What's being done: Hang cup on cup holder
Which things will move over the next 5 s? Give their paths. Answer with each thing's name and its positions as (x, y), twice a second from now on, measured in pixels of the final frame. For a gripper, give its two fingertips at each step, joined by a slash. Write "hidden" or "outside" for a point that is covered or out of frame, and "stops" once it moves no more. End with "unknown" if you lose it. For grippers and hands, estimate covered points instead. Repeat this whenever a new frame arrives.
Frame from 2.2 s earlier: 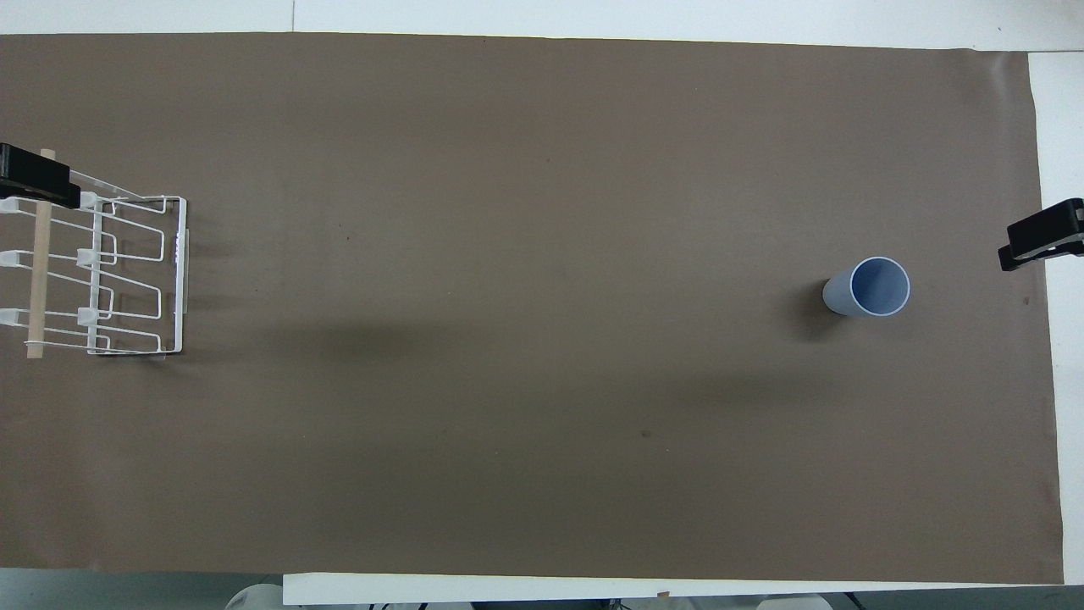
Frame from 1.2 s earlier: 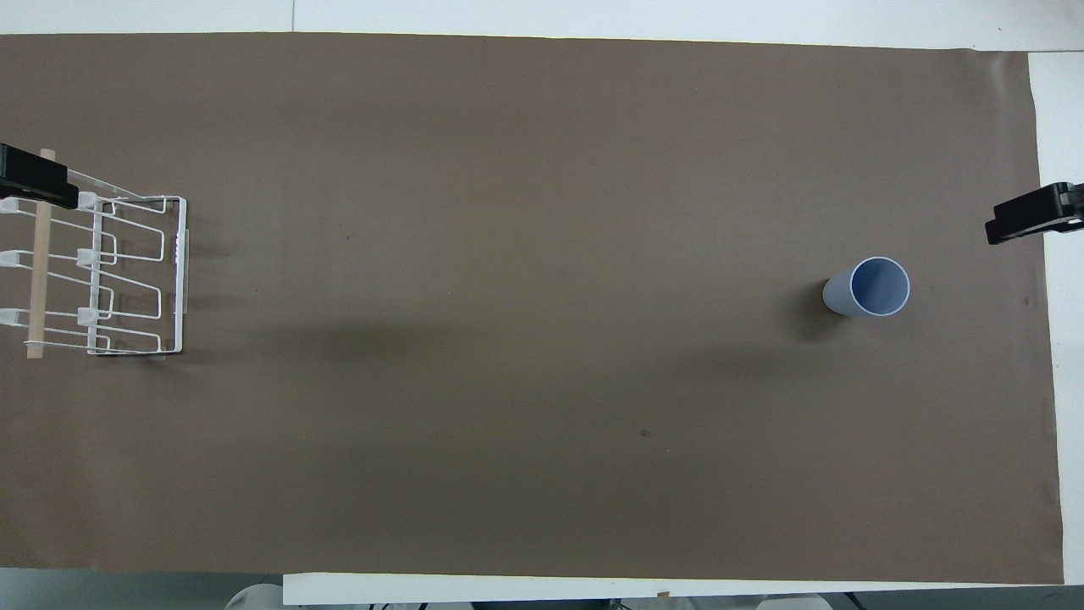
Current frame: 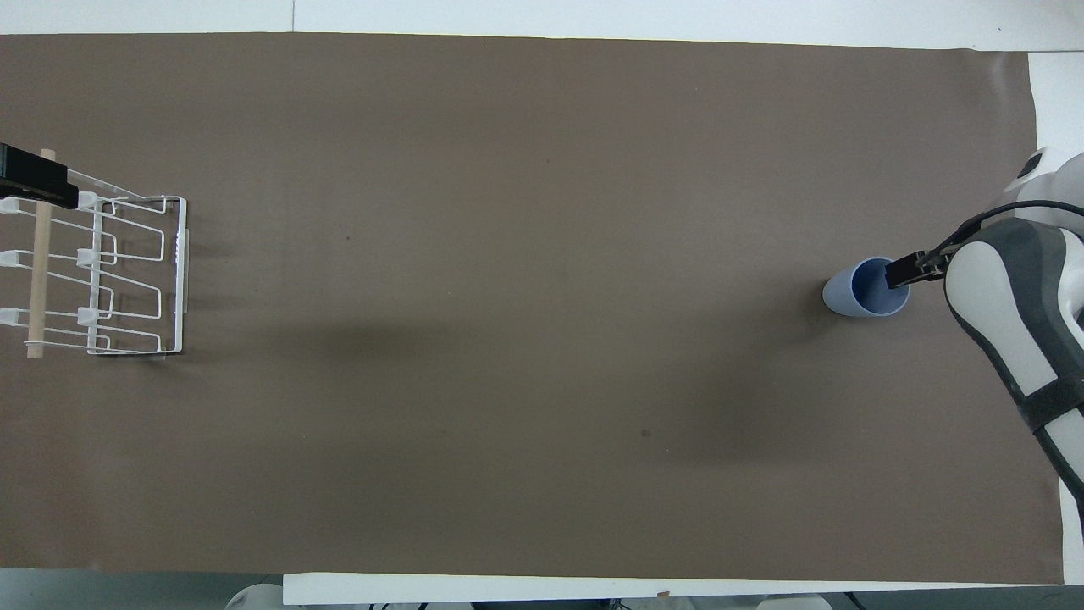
blue plastic cup: (867, 288) (867, 288) (869, 290) (853, 283) (743, 277) (610, 289) (513, 294) (427, 293) (431, 293) (439, 295) (448, 295)
robot's left gripper: (63, 196)/outside (63, 196)/outside (64, 196)/outside (65, 208)/outside (122, 233)/(34, 262) (283, 197)/(241, 276) (370, 193)/(362, 289) (413, 226)/(414, 321) (424, 252)/(424, 338) (439, 261)/(438, 330) (447, 260)/(445, 329)
robot's right gripper: (953, 268)/(890, 279) (930, 277)/(877, 287) (905, 284)/(889, 287) (888, 286)/(884, 287) (769, 265)/(765, 266) (626, 295)/(623, 294) (533, 303)/(530, 302) (462, 305)/(459, 304) (456, 306)/(453, 305) (460, 306)/(457, 304) (465, 305)/(457, 302)

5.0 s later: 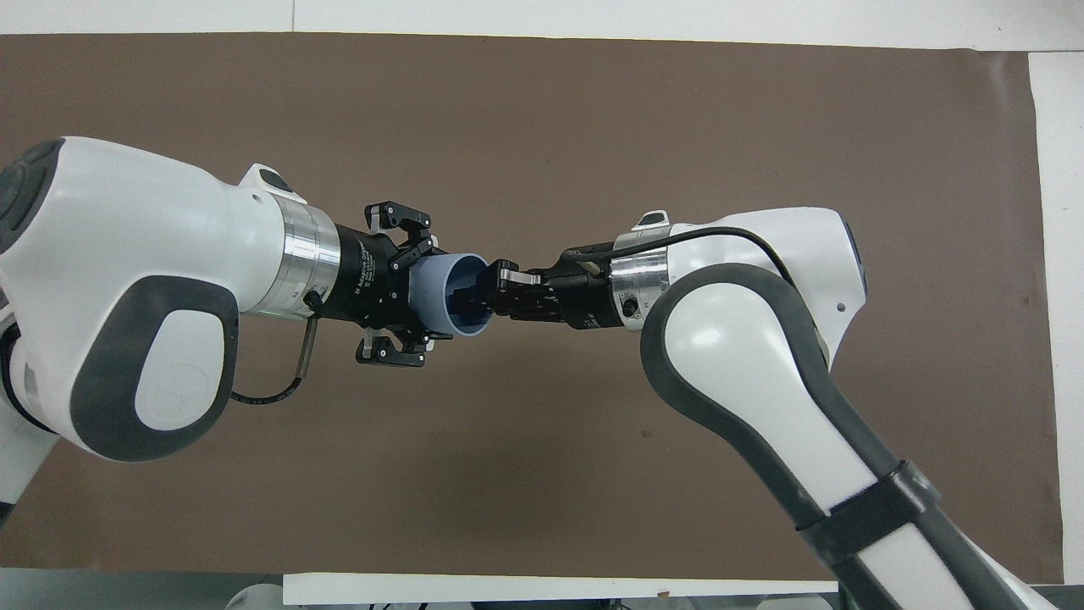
blue plastic cup: (447, 295) (421, 277) (314, 261) hidden hidden (79, 158) (50, 163) (44, 172) (50, 176) (72, 187) (105, 203)
robot's left gripper: (446, 259)/(444, 329) (435, 252)/(434, 321) (314, 227)/(293, 289) (218, 199)/(172, 244) (135, 157)/(97, 203) (82, 132)/(53, 187) (50, 144)/(30, 204) (40, 152)/(25, 211) (47, 156)/(33, 213) (67, 148)/(50, 216) (84, 129)/(67, 200)
robot's right gripper: (465, 304)/(458, 302) (508, 283)/(469, 267) (707, 214)/(660, 196) (868, 223)/(797, 228) (1065, 236)/(965, 245) (1070, 252)/(972, 259) (1068, 262)/(970, 270) (1082, 264)/(984, 269) (1080, 265)/(982, 270) (1077, 265)/(979, 271) (1065, 266)/(968, 274)

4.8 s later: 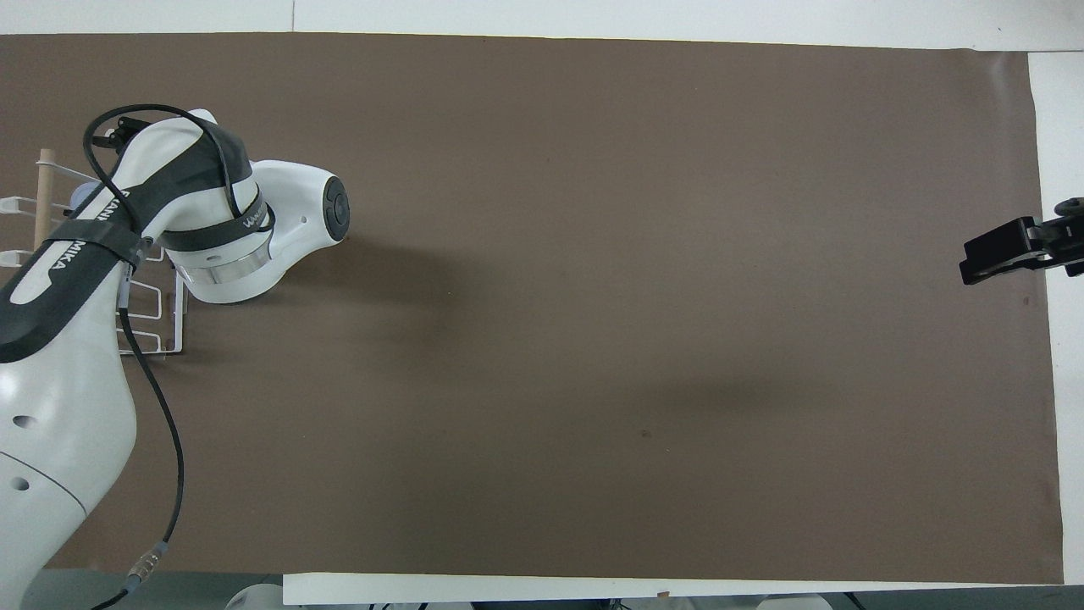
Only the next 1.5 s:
blue plastic cup: (105, 203) hidden (127, 217) (128, 211)
robot's left gripper: (84, 141)/(66, 210) (72, 140)/(42, 206) (90, 135)/(19, 181) (83, 188)/outside

